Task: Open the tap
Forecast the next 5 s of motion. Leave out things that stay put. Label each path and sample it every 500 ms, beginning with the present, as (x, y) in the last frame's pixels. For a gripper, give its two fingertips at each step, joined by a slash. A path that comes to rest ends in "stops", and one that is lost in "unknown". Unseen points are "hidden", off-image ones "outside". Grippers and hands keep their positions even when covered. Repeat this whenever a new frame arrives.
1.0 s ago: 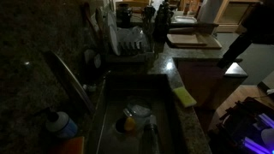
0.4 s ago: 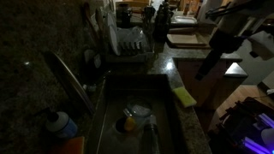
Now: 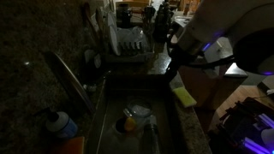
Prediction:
black robot gripper: (168, 82)/(165, 79) (158, 78)/(154, 76) (134, 80)/(131, 78) (111, 82)/(108, 79) (100, 81)/(97, 79) (90, 81)/(87, 78) (87, 81)/(85, 78) (86, 82)/(84, 79) (87, 83)/(84, 80) (89, 84)/(86, 81) (91, 84)/(88, 81)

